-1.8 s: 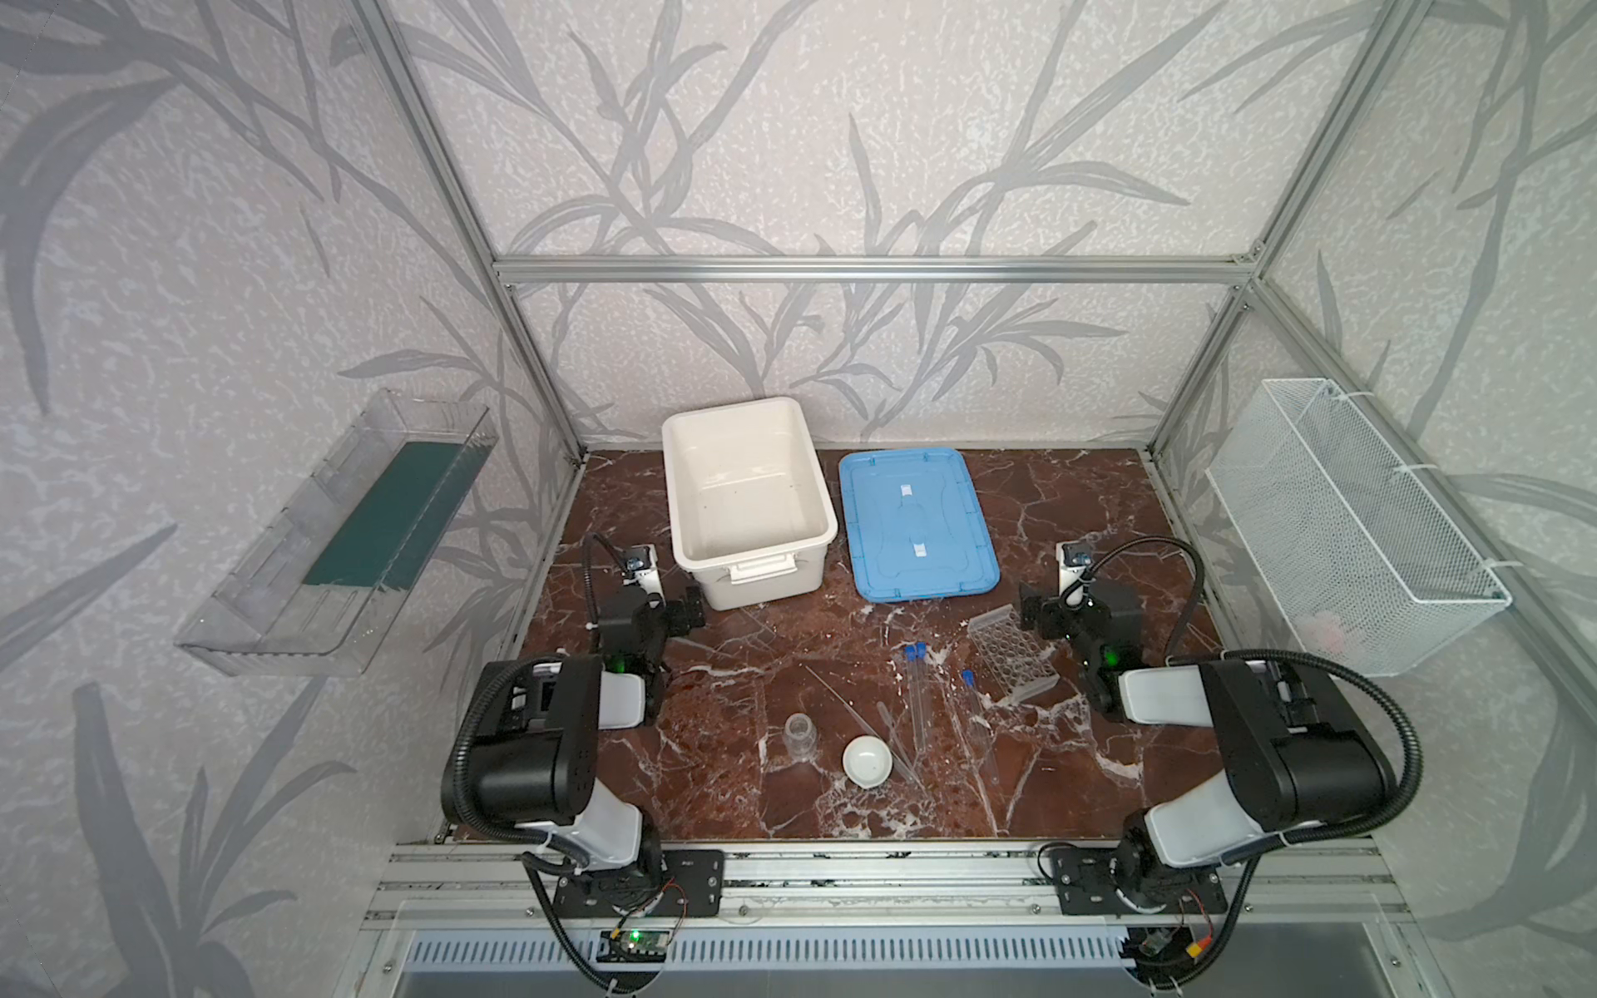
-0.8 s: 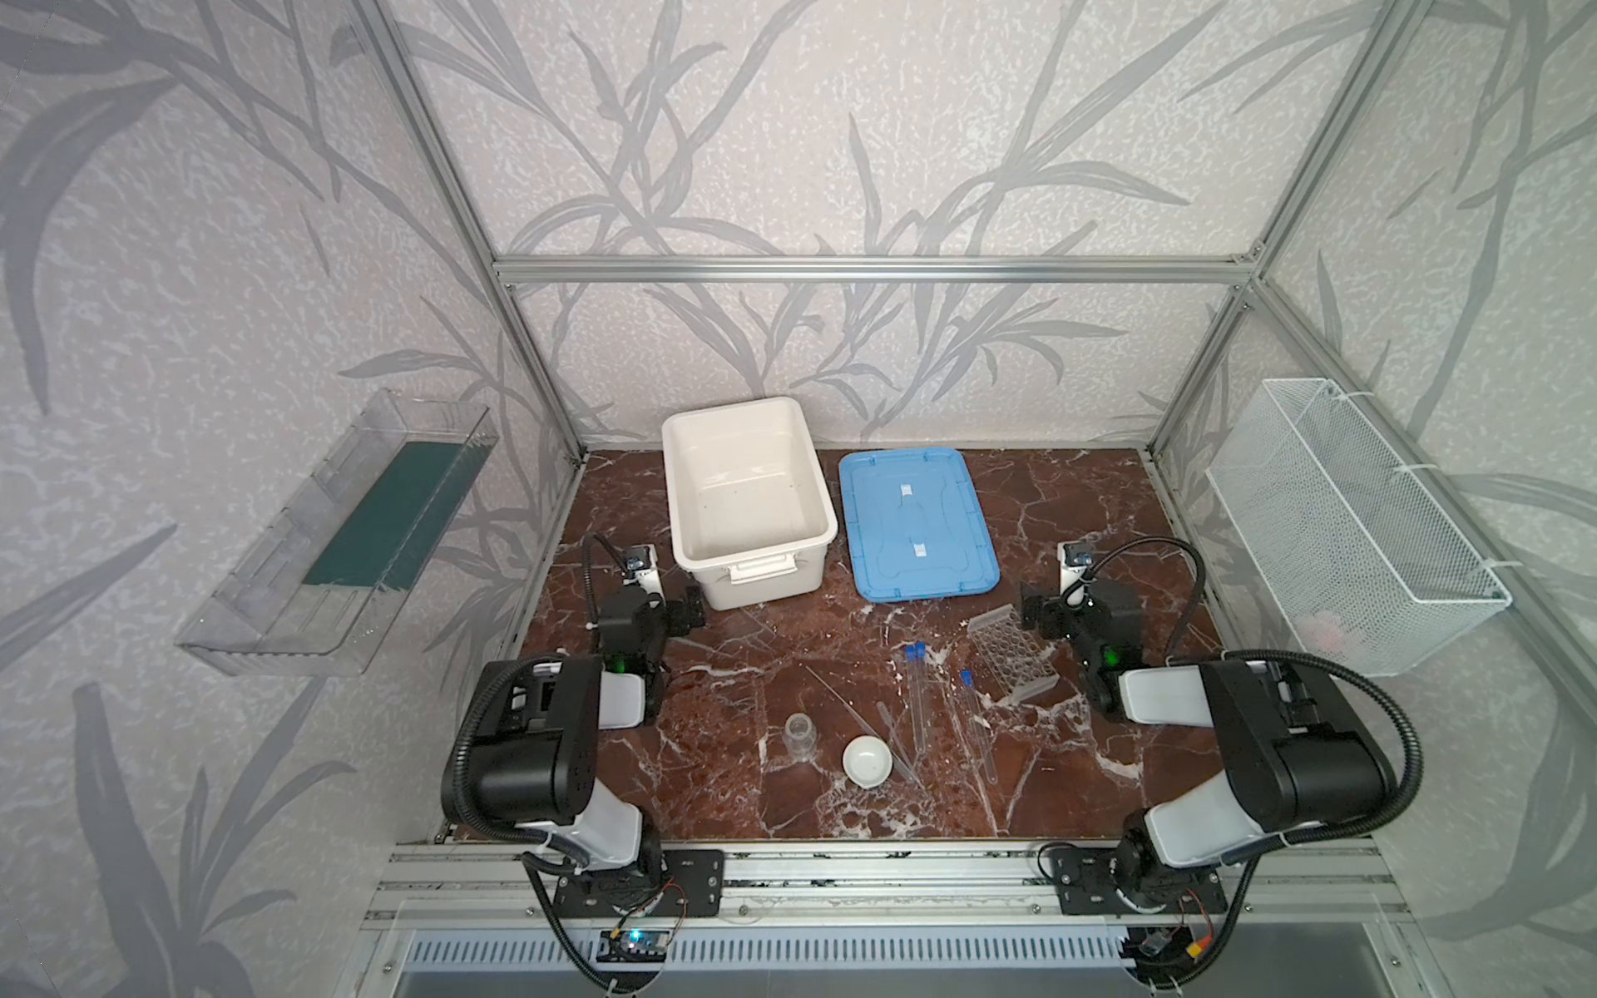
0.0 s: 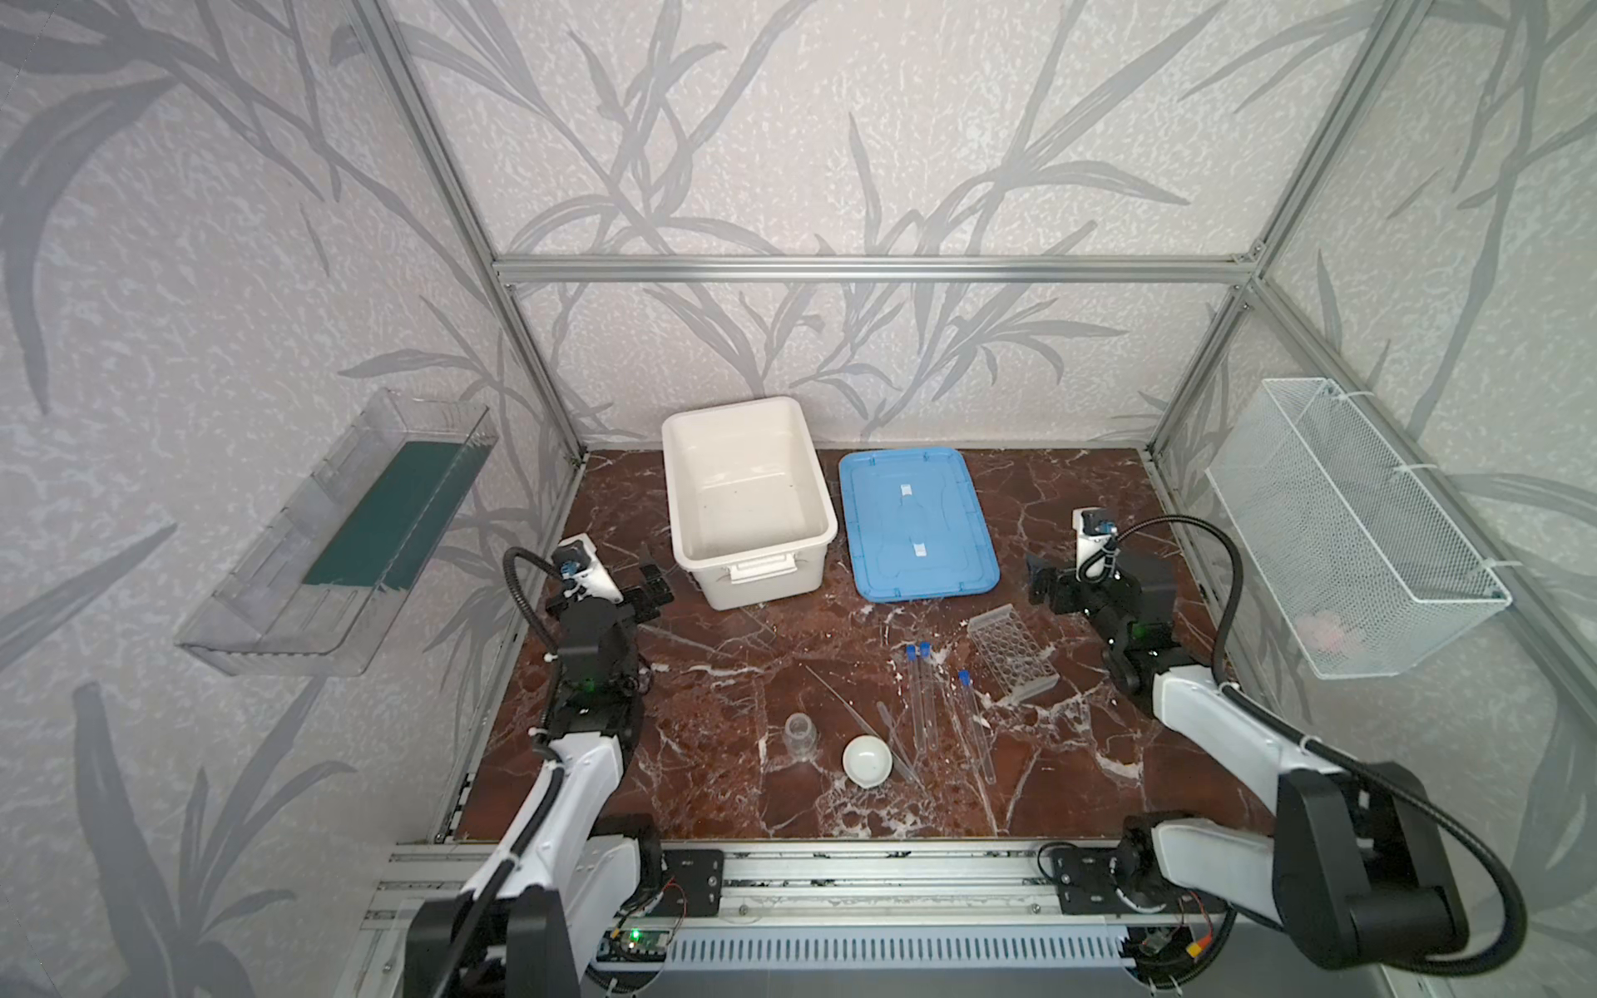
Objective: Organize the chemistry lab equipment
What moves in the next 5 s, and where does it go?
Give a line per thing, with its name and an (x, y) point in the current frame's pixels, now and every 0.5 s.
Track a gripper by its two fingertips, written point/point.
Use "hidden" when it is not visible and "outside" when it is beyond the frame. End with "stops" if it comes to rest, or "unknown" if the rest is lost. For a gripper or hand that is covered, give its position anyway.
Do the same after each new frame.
robot's left gripper: (580, 571)/(645, 548) (589, 554)/(639, 521) (665, 568)/(714, 538) (814, 607)/(881, 613) (867, 652)/(918, 660) (891, 679)/(926, 688) (897, 693)/(922, 701) (899, 705)/(922, 712) (902, 714)/(919, 719) (904, 701)/(914, 704) (913, 668)/(923, 671)
robot's right gripper: (1027, 557)/(1088, 548) (1020, 537)/(1070, 541) (980, 590)/(1023, 593) (974, 599)/(1025, 600) (986, 633)/(1037, 637) (986, 640)/(1036, 645) (991, 642)/(1042, 648) stops

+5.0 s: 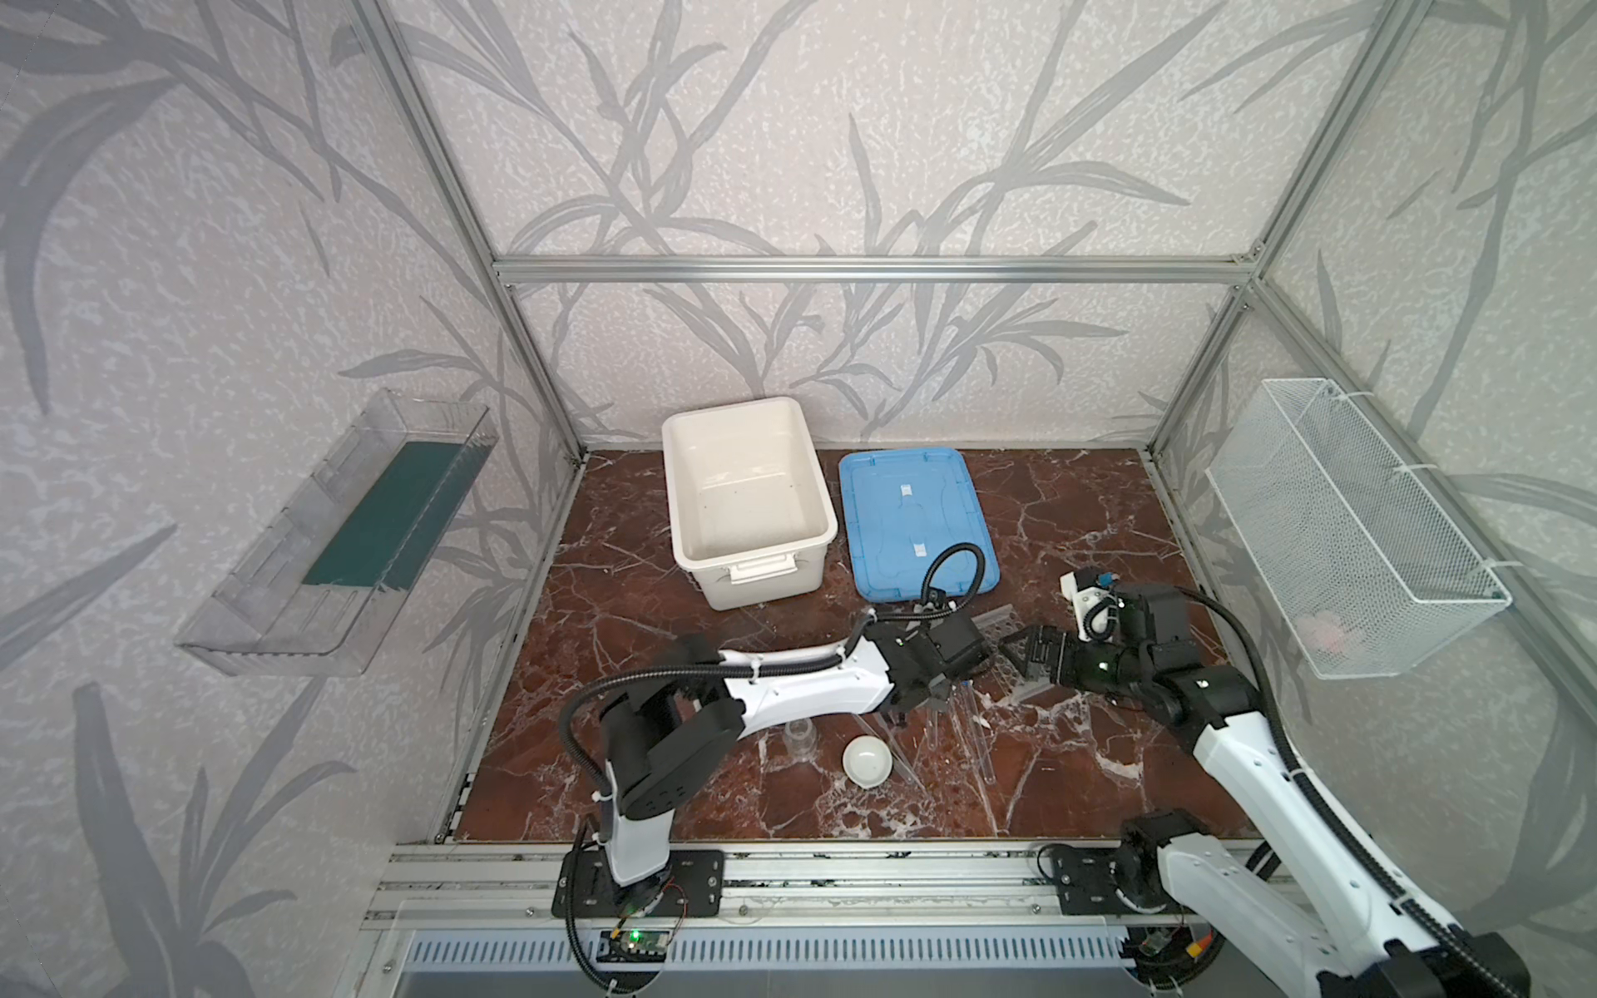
blue-capped test tube: (916, 679) (933, 646) (942, 649) (944, 649) (966, 630) (1008, 595) (1030, 590) (1033, 593) (1027, 597) stops
robot's left gripper: (912, 669)/(921, 672) (920, 663)/(928, 668) (931, 667)/(939, 673) (931, 667)/(939, 672) (900, 643)/(963, 670) (915, 619)/(978, 625) (956, 621)/(1015, 627) (957, 629)/(1014, 632) (954, 631)/(1012, 633) (928, 634)/(989, 641) (908, 673)/(950, 683)
robot's right gripper: (1000, 645)/(1047, 656) (968, 619)/(1003, 625) (942, 614)/(960, 616) (947, 616)/(955, 616) (958, 606)/(966, 607) (1018, 556)/(1030, 554) (1030, 556)/(1042, 555) (1029, 568)/(1040, 567) (1023, 578)/(1038, 577) (1014, 579)/(1079, 578) (1008, 626)/(1067, 627)

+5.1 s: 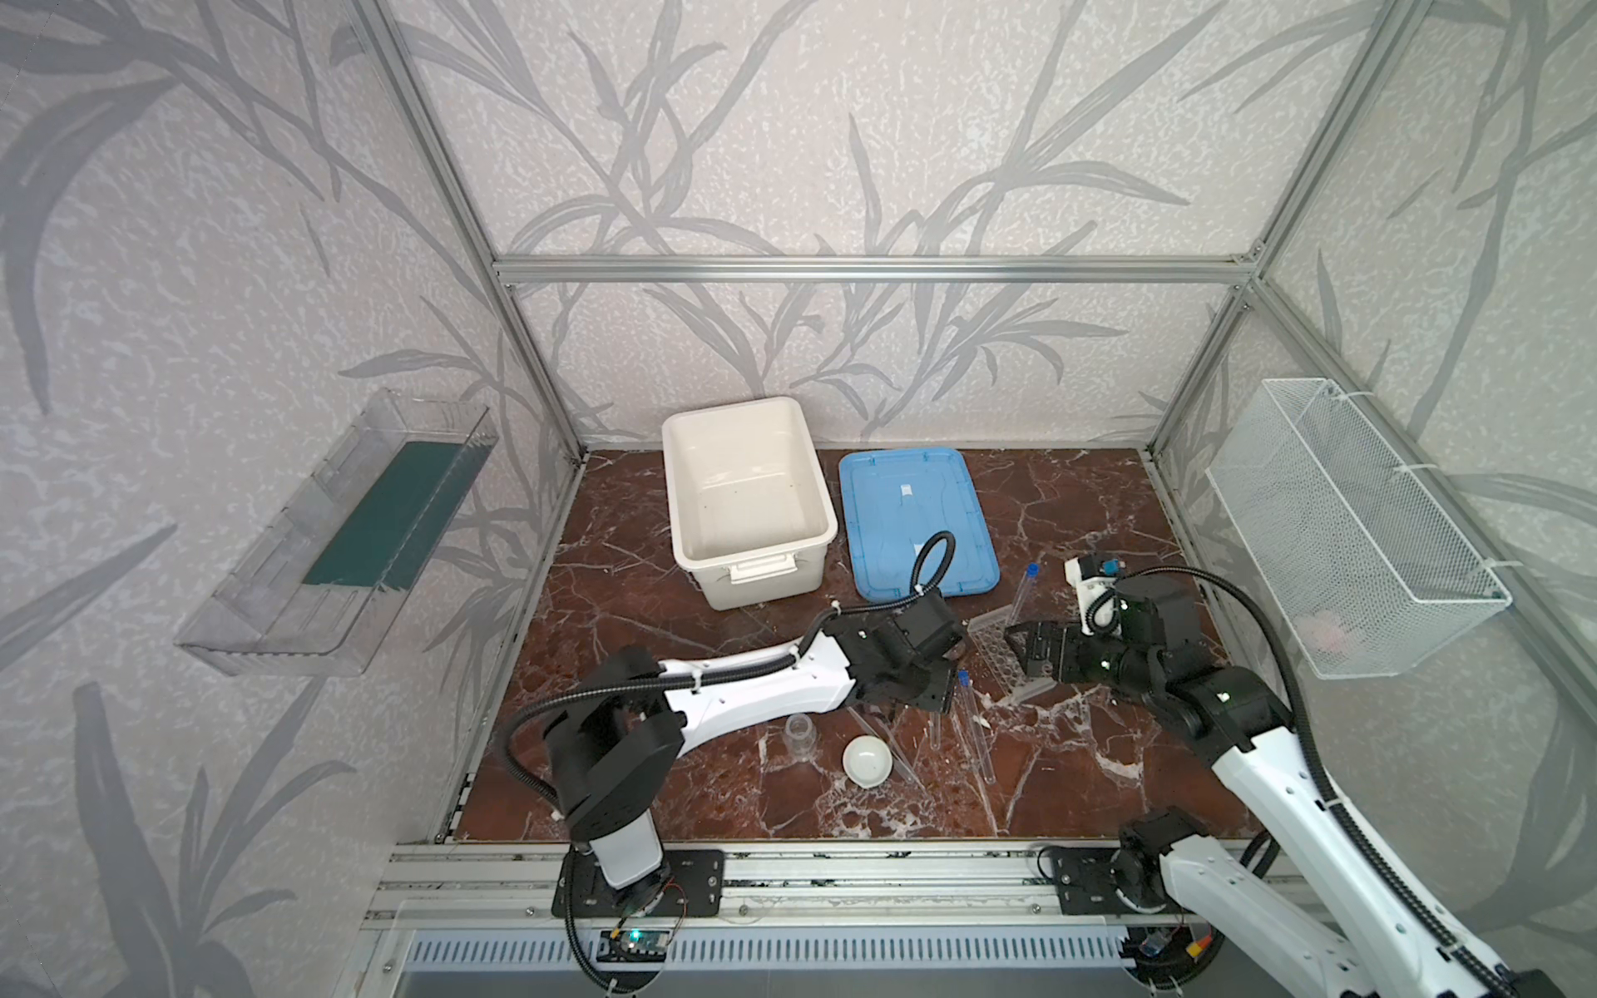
blue-capped test tube: (936, 701) (936, 701) (936, 701) (936, 701) (950, 666) (961, 656) (967, 659) (974, 657) (981, 654) (1031, 630) (1057, 616)
robot's left gripper: (912, 678)/(951, 688) (918, 709)/(945, 719) (918, 718)/(934, 725) (925, 718)/(932, 721) (934, 690)/(942, 693) (955, 691)/(963, 696) (953, 692)/(960, 697) (954, 695)/(962, 700) (934, 682)/(982, 712) (887, 701)/(948, 707) (948, 669)/(1011, 680)
robot's right gripper: (1006, 633)/(1064, 634) (1005, 669)/(1060, 674) (1019, 668)/(1076, 676) (1018, 668)/(1073, 676) (1001, 657)/(1046, 663) (976, 619)/(1011, 625) (971, 615)/(991, 621) (973, 615)/(981, 618) (974, 618)/(981, 620) (1036, 589)/(1047, 590) (1062, 571)/(1075, 572)

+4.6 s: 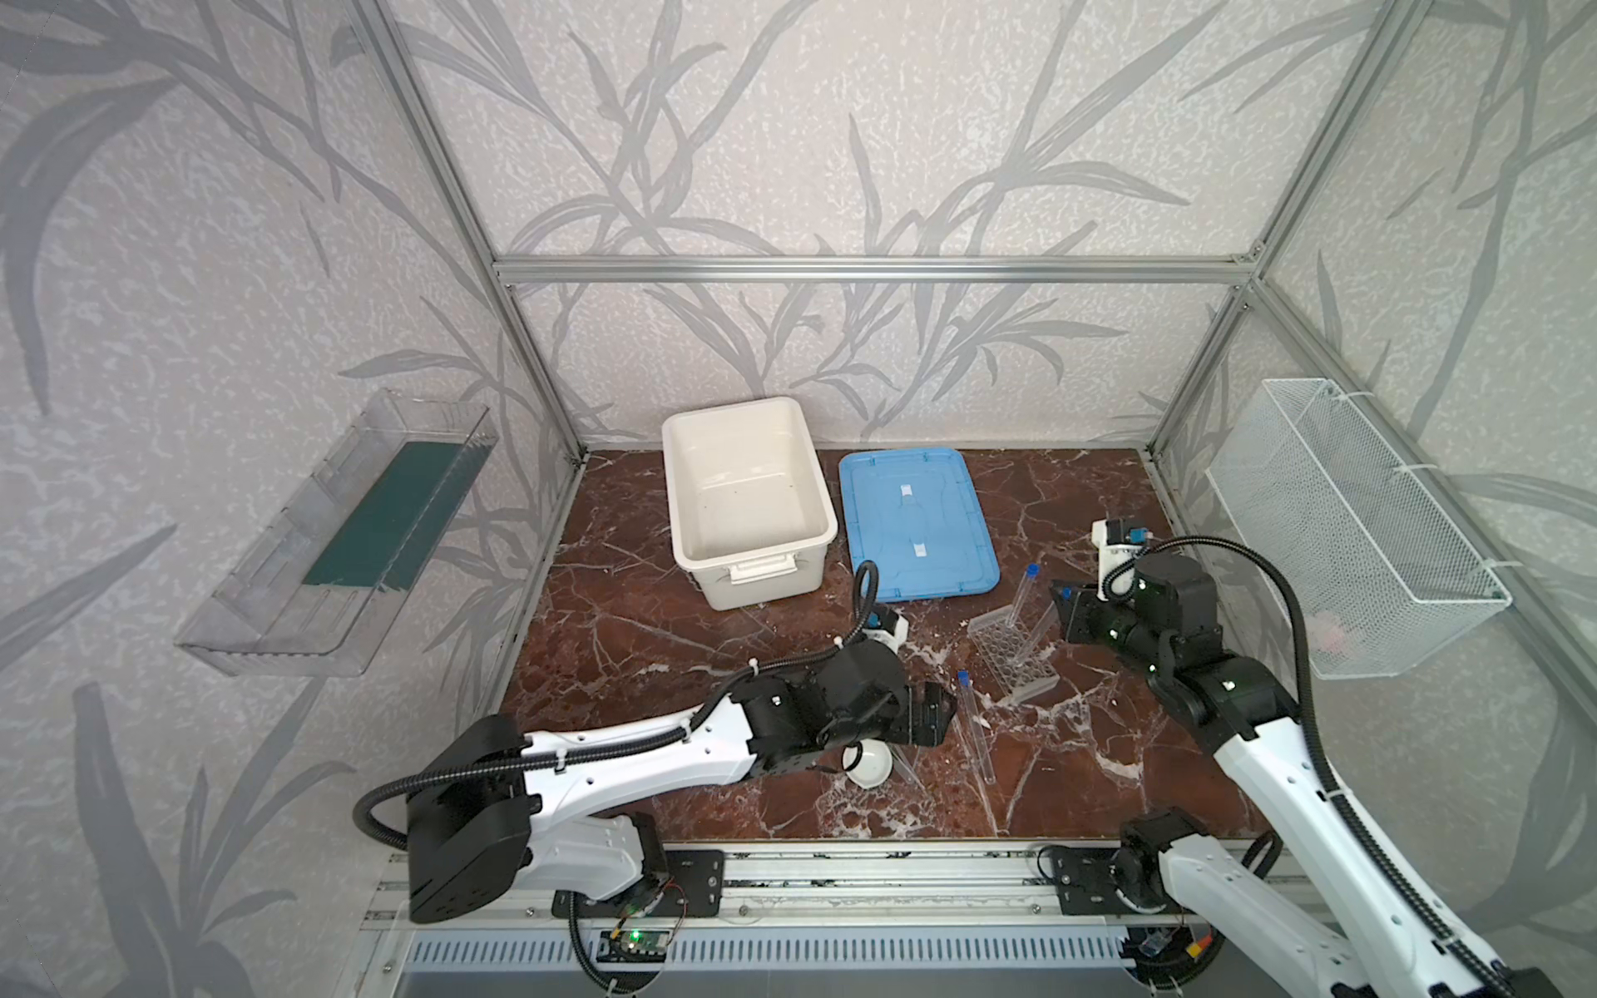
robot's left gripper: (892, 697)/(953, 705) (949, 674)/(1011, 685) (957, 671)/(1019, 682) (950, 673)/(1012, 683) (943, 675)/(1006, 684) (944, 674)/(1007, 683) (933, 682)/(995, 692) (942, 708)/(997, 722) (958, 738)/(993, 750) (955, 739)/(976, 746) (945, 749)/(960, 755)
robot's right gripper: (1049, 585)/(1061, 585) (1059, 569)/(1072, 569) (1050, 575)/(1063, 575) (1045, 580)/(1059, 580) (1042, 584)/(1054, 583) (1037, 596)/(1049, 595) (1037, 596)/(1094, 599) (1055, 612)/(1121, 629) (1061, 652)/(1128, 671) stops

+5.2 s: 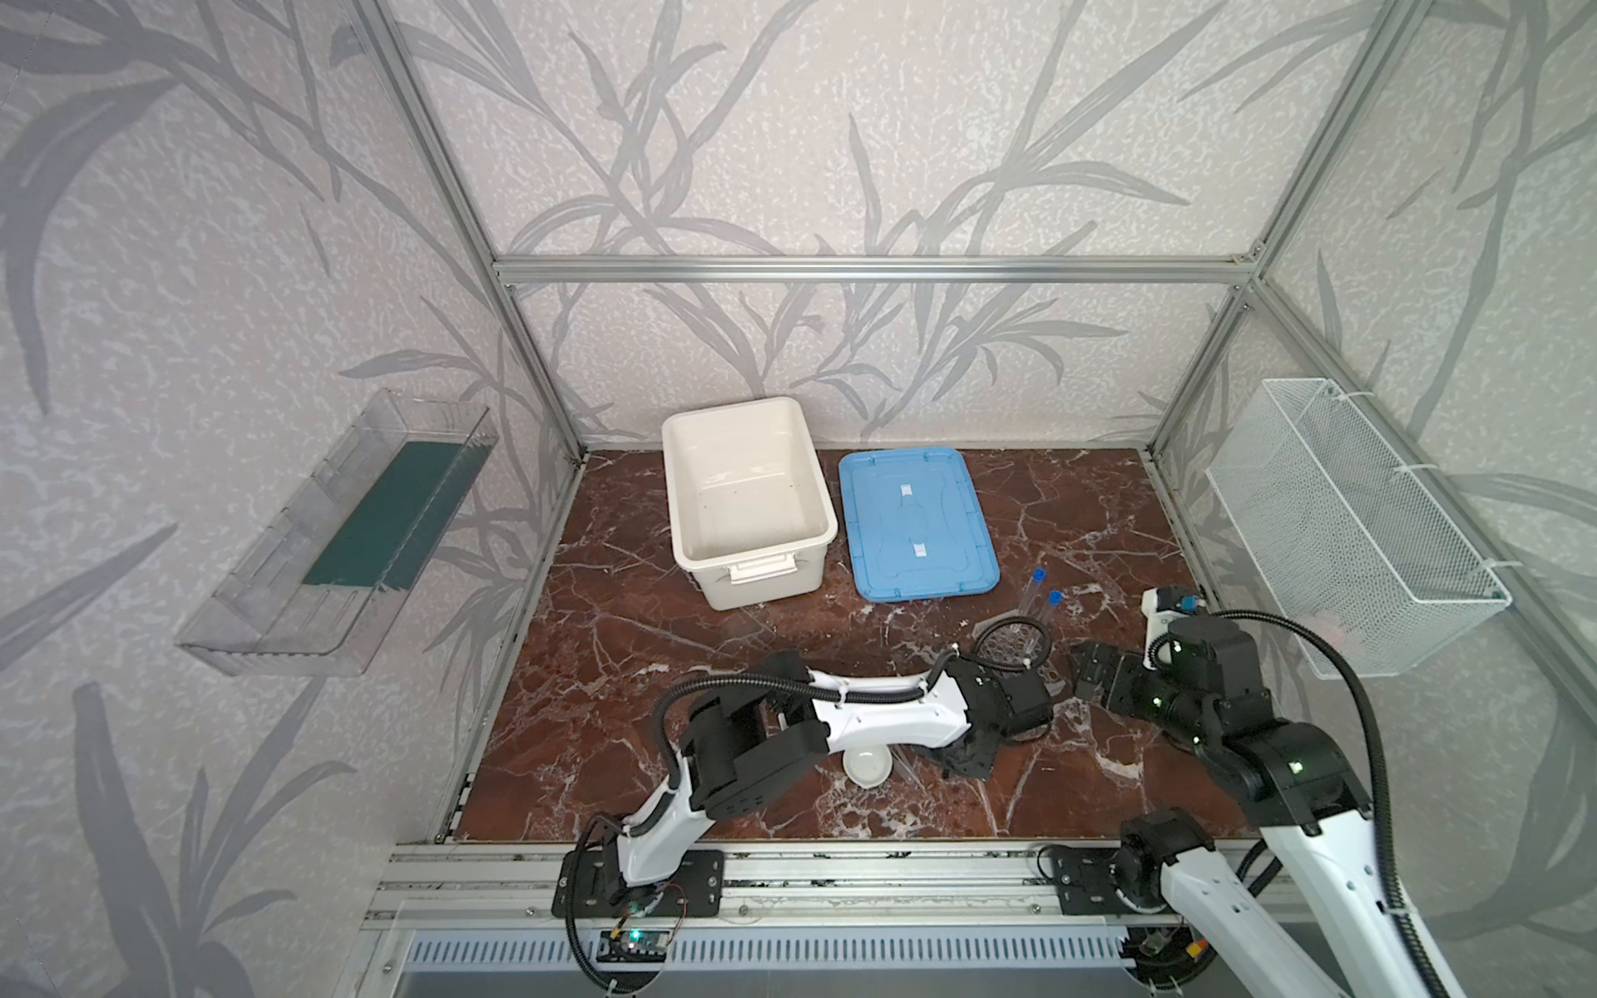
blue-capped test tube: (976, 729) (975, 726) (974, 702) (980, 678) (978, 676) (979, 676) (989, 672) (1035, 658) (1069, 656) stops
robot's left gripper: (944, 753)/(956, 758) (945, 754)/(952, 757) (962, 729)/(969, 732) (965, 715)/(972, 718) (965, 712)/(972, 716) (969, 710)/(975, 714) (968, 712)/(978, 718) (969, 675)/(1032, 693) (976, 692)/(1038, 703) stops
robot's right gripper: (1070, 652)/(1138, 670) (1067, 654)/(1135, 671) (1035, 648)/(1090, 660) (1005, 630)/(1044, 645) (980, 633)/(1004, 641) (977, 631)/(994, 636) (981, 637)/(989, 639) (1043, 616)/(1054, 617) (1074, 604)/(1087, 605) stops

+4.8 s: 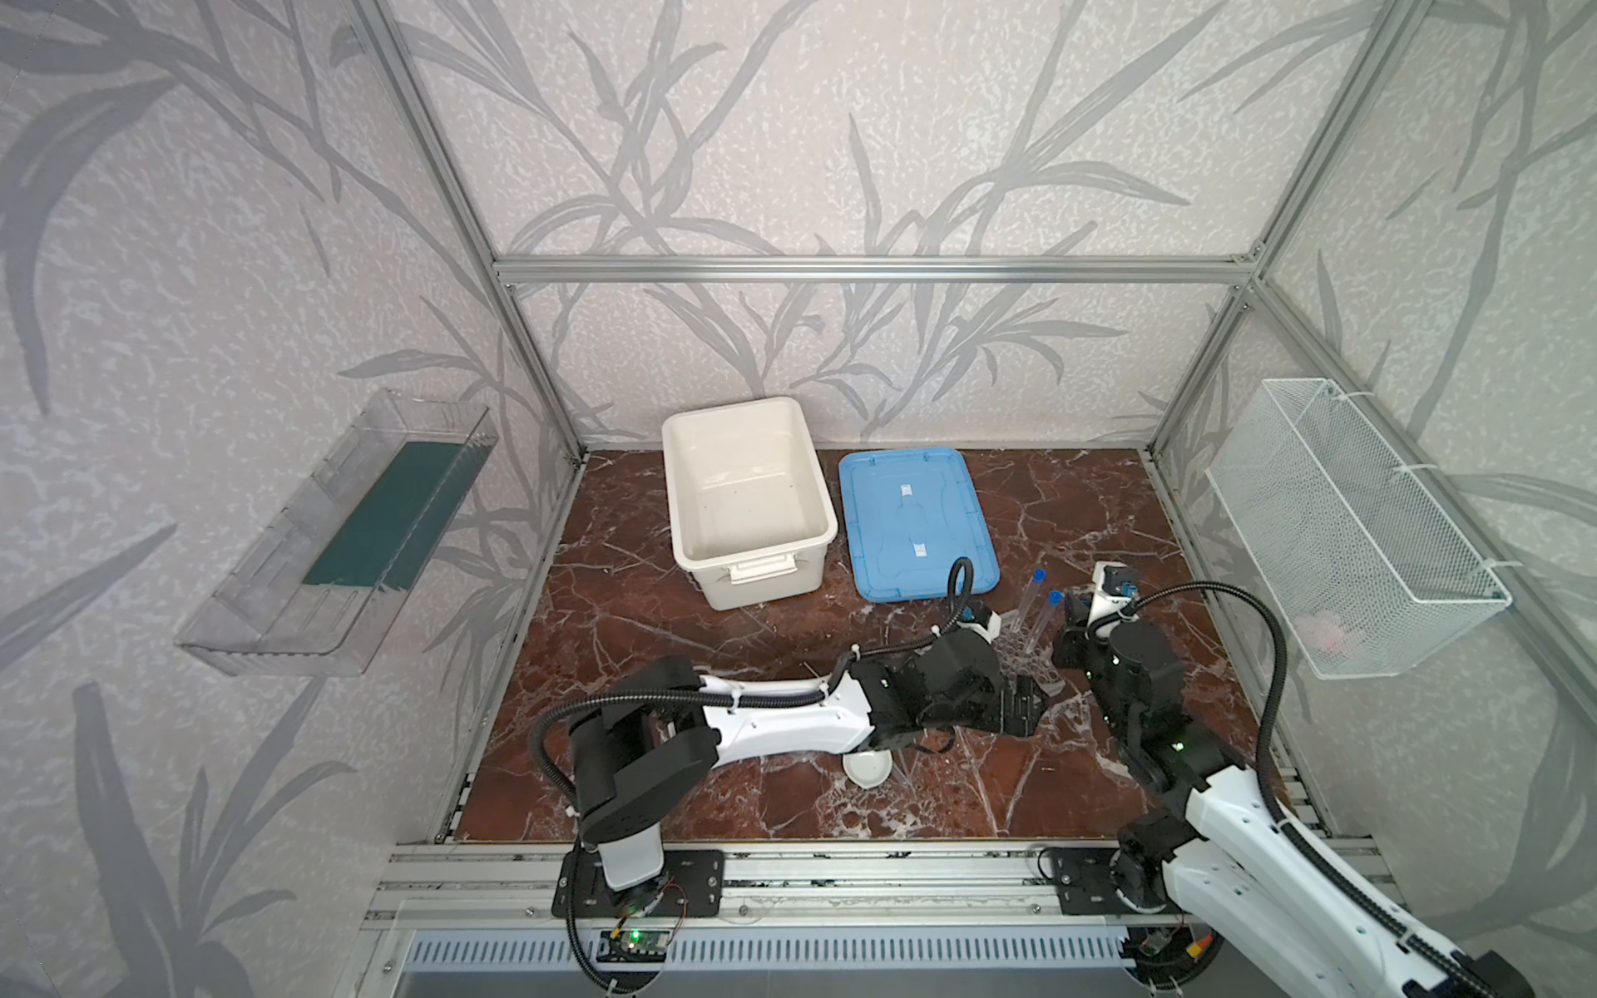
white plastic bin: (749, 501) (749, 501) (749, 501) (749, 501) (749, 501) (749, 501) (751, 495) (739, 506) (732, 513) (731, 514) (723, 530)
robot's left gripper: (985, 692)/(1046, 701) (983, 692)/(1045, 701) (950, 667)/(1015, 680) (780, 515)/(848, 508) (666, 516)/(725, 494) (654, 499)/(698, 488) (674, 508)/(687, 504) (678, 538)/(688, 530) (687, 570)/(706, 544) (665, 538)/(689, 512) (673, 557)/(678, 551)
robot's right gripper: (1069, 596)/(1082, 597) (1057, 605)/(1072, 606) (1048, 596)/(1117, 601) (1002, 566)/(1067, 554) (864, 594)/(923, 557) (855, 596)/(914, 562) (860, 601)/(919, 567) (863, 603)/(922, 570) (876, 598)/(937, 565) stops

